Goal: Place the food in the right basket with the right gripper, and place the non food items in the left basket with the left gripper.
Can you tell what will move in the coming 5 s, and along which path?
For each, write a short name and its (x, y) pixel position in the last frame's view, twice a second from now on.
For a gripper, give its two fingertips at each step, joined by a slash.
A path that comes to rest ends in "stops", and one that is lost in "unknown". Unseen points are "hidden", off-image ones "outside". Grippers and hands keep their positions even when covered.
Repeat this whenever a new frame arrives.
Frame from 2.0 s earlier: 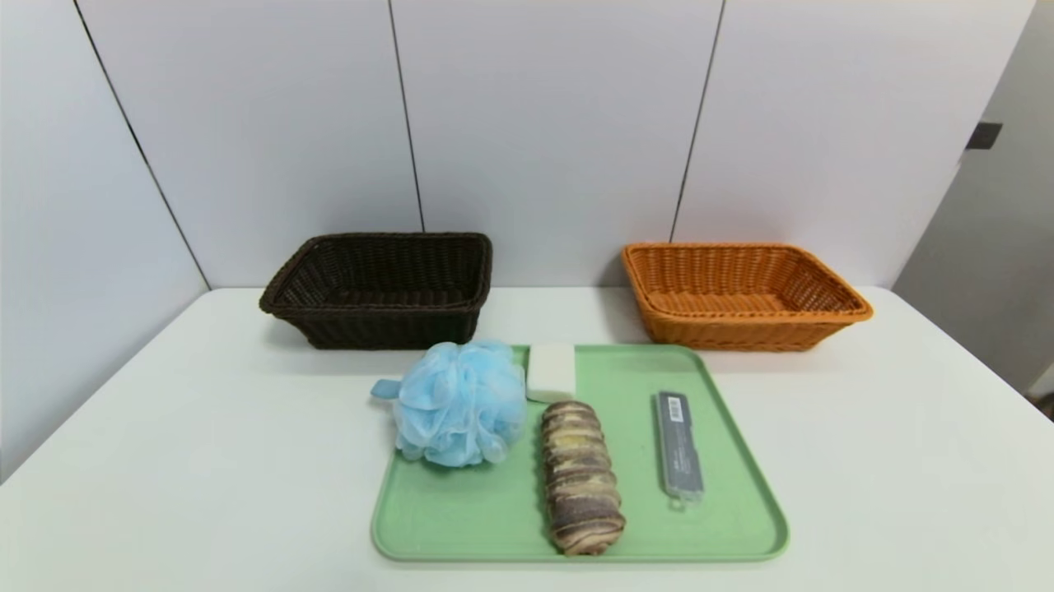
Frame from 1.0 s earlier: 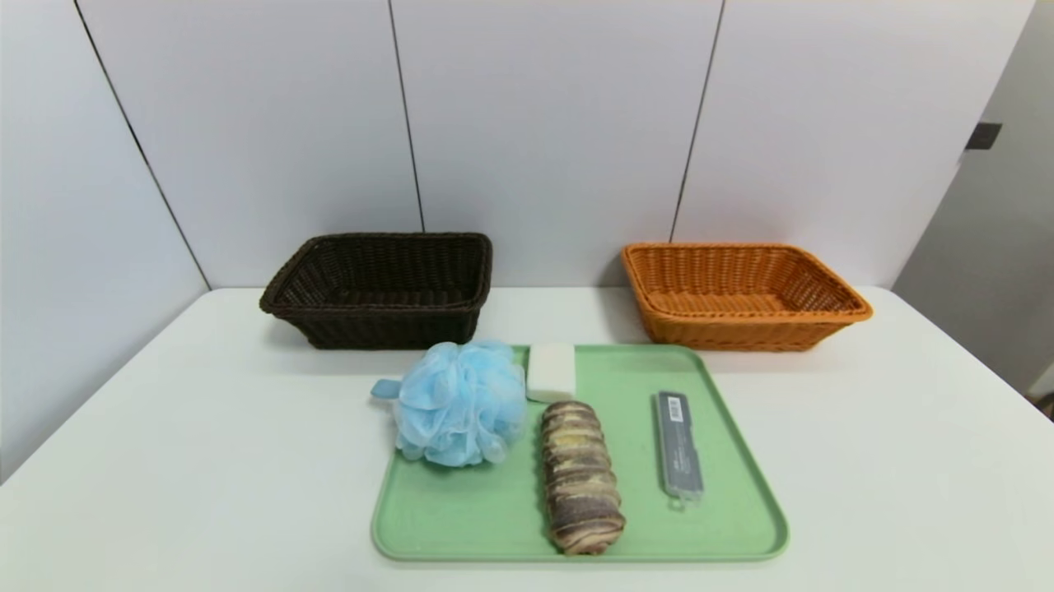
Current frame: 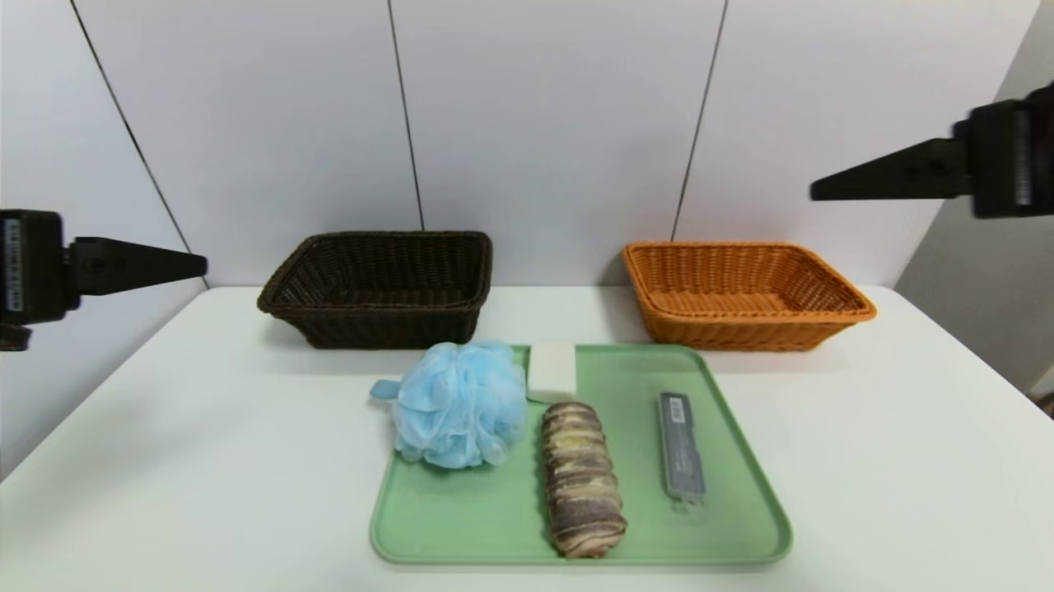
striped chocolate bread roll: (581, 477) (581, 477) (581, 477) (581, 477) (581, 477) (581, 477) (583, 475) (595, 465) (622, 417) (663, 290) (701, 184)
robot's left gripper: (92, 261)/(196, 263) (212, 313)/(309, 314) (217, 342)/(313, 352) (209, 340)/(306, 350) (205, 343)/(303, 354) (203, 346)/(301, 358) (196, 351)/(294, 363) (188, 357)/(288, 368) (183, 366)/(284, 378) (185, 373)/(285, 386) (185, 379)/(284, 393)
robot's right gripper: (831, 194)/(918, 188) (646, 328)/(743, 320) (572, 426)/(676, 402) (552, 476)/(657, 456) (541, 487)/(638, 470) (540, 498)/(634, 480) (567, 496)/(605, 489) (585, 482)/(595, 480) (617, 441)/(628, 439) (661, 246)/(670, 247) (690, 195)/(697, 198)

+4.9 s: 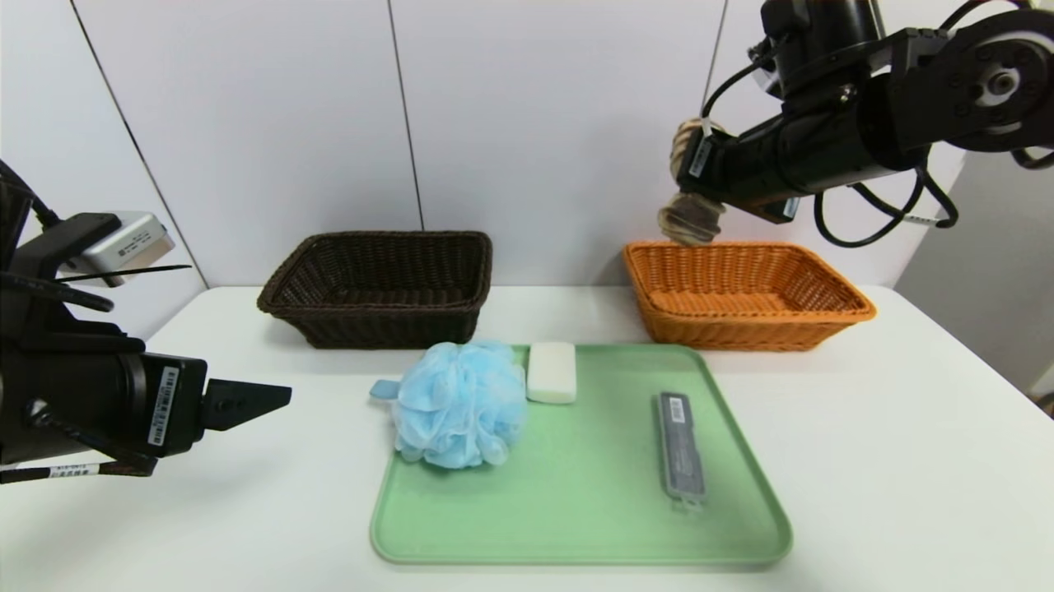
striped chocolate bread roll: (698, 181) (722, 206) (743, 231) (749, 254) (753, 270) (751, 277) (745, 288) (734, 297) stops
robot's right gripper: (689, 194)/(696, 197) (712, 220)/(717, 225) (731, 227)/(735, 233) (742, 249)/(745, 255) (741, 271)/(743, 277) (730, 257)/(743, 292) (723, 247)/(745, 298) (721, 247)/(746, 304) (722, 242)/(747, 302) (723, 169)/(751, 239) (716, 147)/(788, 197)

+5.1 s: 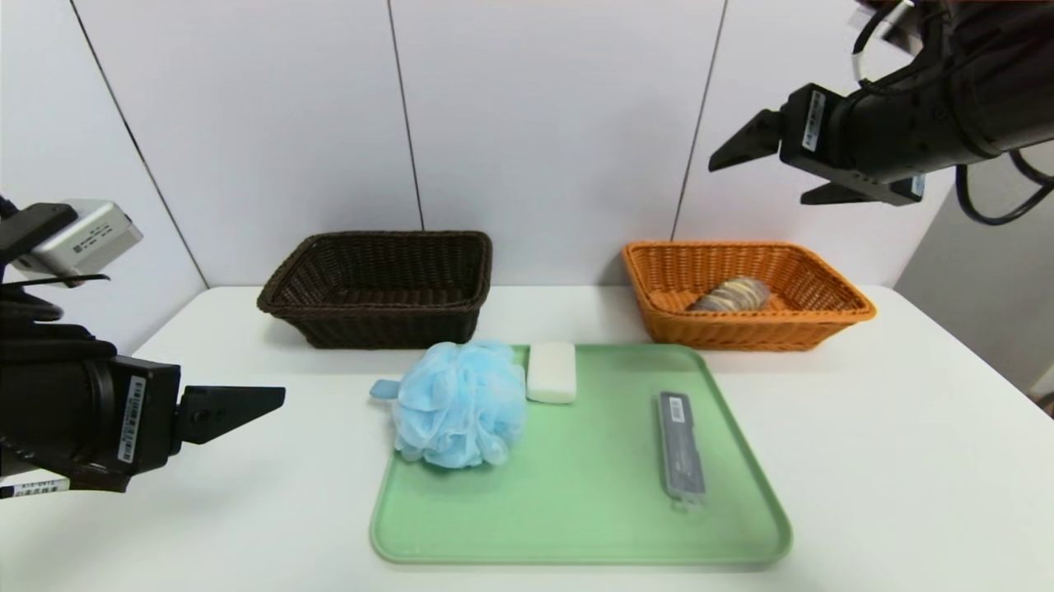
flat grey plastic case: (679, 447) (679, 447) (679, 447) (679, 447) (679, 447) (679, 447) (679, 447) (679, 447) (679, 447) (666, 435) (604, 383)
robot's left gripper: (178, 373)/(277, 390) (185, 373)/(284, 393) (184, 379)/(283, 399) (186, 387)/(284, 407) (184, 386)/(282, 407) (182, 390)/(280, 411) stops
robot's right gripper: (719, 163)/(803, 196) (745, 309)/(849, 303) (690, 397)/(795, 395) (641, 424)/(738, 425) (637, 438)/(731, 446) (642, 438)/(733, 451) (636, 438)/(725, 451) (636, 441)/(724, 453) (656, 444)/(704, 451) (663, 436)/(689, 440) (599, 397)/(626, 397)

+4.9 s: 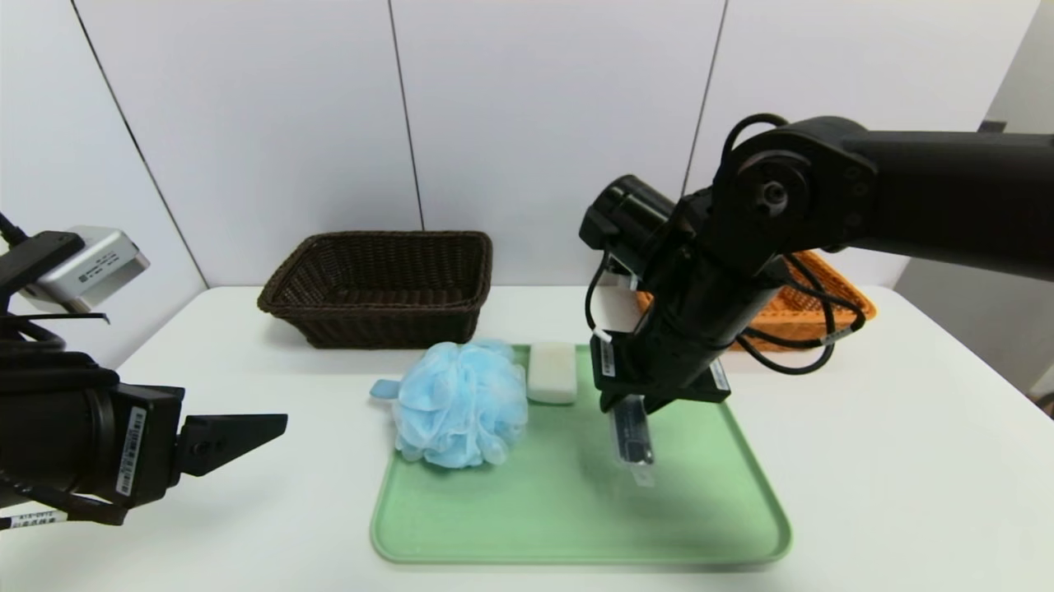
flat grey plastic case: (627, 416) (540, 293) (478, 186) (466, 186) (458, 219) (453, 232) (446, 248) (423, 282) (405, 307) stops
robot's left gripper: (183, 395)/(281, 417) (180, 403)/(278, 426) (182, 400)/(281, 422) (184, 403)/(284, 424) (190, 407)/(289, 428) (193, 408)/(292, 429) (191, 409)/(290, 430) (189, 411)/(288, 431) (166, 386)/(269, 411) (176, 319)/(282, 339) (261, 303)/(362, 314)
robot's right gripper: (620, 413)/(647, 415) (533, 301)/(559, 300) (465, 188)/(491, 187) (453, 184)/(475, 182) (449, 213)/(468, 210) (443, 234)/(462, 230) (441, 243)/(460, 239) (432, 247)/(471, 238) (432, 197)/(492, 187) (552, 176)/(627, 163) (740, 256)/(827, 231)

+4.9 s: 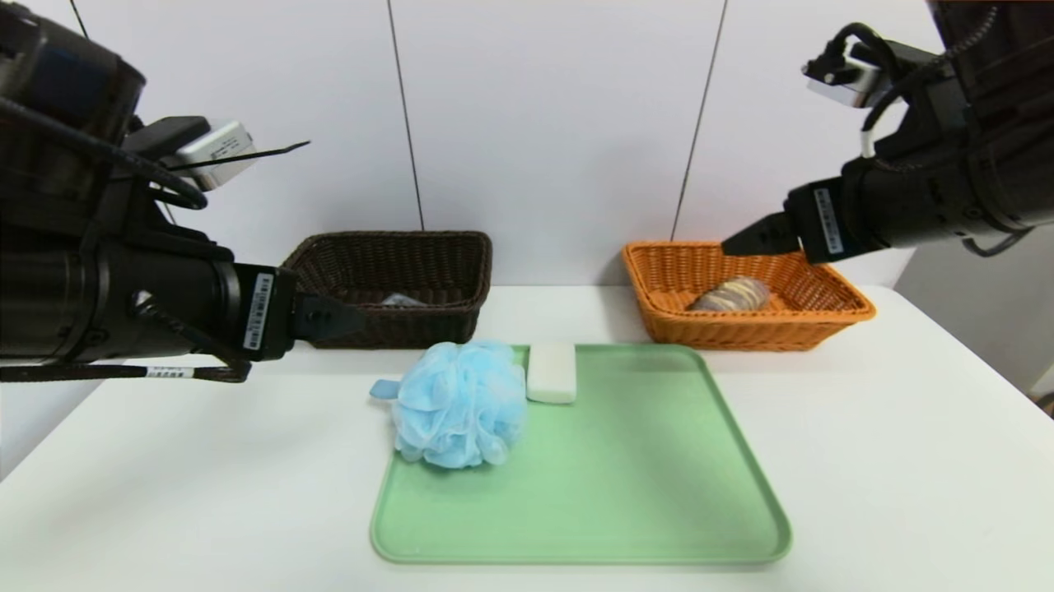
blue bath pouf: (458, 405) (458, 405) (457, 407) (453, 415) (455, 421) (457, 425) (462, 430) (461, 418) (450, 342) (374, 231) (313, 185)
robot's left gripper: (247, 304)/(348, 319) (359, 305)/(455, 313) (438, 345)/(527, 354) (441, 370)/(525, 385) (446, 384)/(527, 401) (453, 389)/(528, 406) (478, 394)/(501, 399) (487, 382)/(493, 383) (488, 325)/(494, 326) (402, 191)/(408, 192) (306, 136)/(312, 137)
robot's right gripper: (723, 242)/(809, 219) (818, 323)/(919, 298) (828, 378)/(929, 359) (771, 365)/(852, 355) (776, 373)/(857, 363) (778, 371)/(858, 361) (776, 367)/(856, 356) (776, 368)/(856, 357) (778, 369)/(859, 358) (780, 368)/(862, 358) (789, 365)/(871, 355)

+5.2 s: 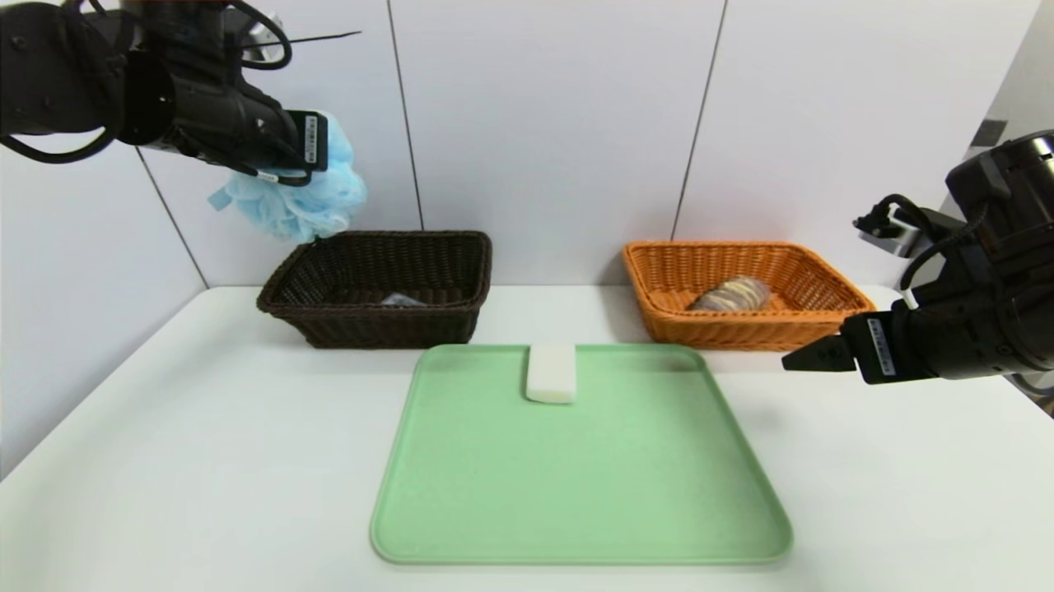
blue bath pouf: (296, 181) (328, 224) (343, 256) (354, 270) (354, 274) (354, 278) (354, 278) (354, 278) (354, 278) hidden hidden
robot's left gripper: (314, 158)/(319, 159) (346, 205)/(351, 205) (362, 234)/(366, 234) (368, 256)/(372, 256) (359, 262)/(382, 263) (349, 231)/(400, 234) (442, 233)/(519, 238) (496, 296)/(578, 305) (506, 330)/(585, 344) (520, 333)/(597, 347) (522, 347)/(596, 360)
robot's right gripper: (793, 366)/(876, 356) (797, 380)/(881, 369) (796, 386)/(880, 376) (797, 393)/(881, 382) (800, 397)/(884, 386) (803, 401)/(887, 390) (811, 416)/(896, 404) (825, 432)/(912, 419) (828, 434)/(918, 425) (831, 444)/(921, 435) (829, 449)/(919, 439)

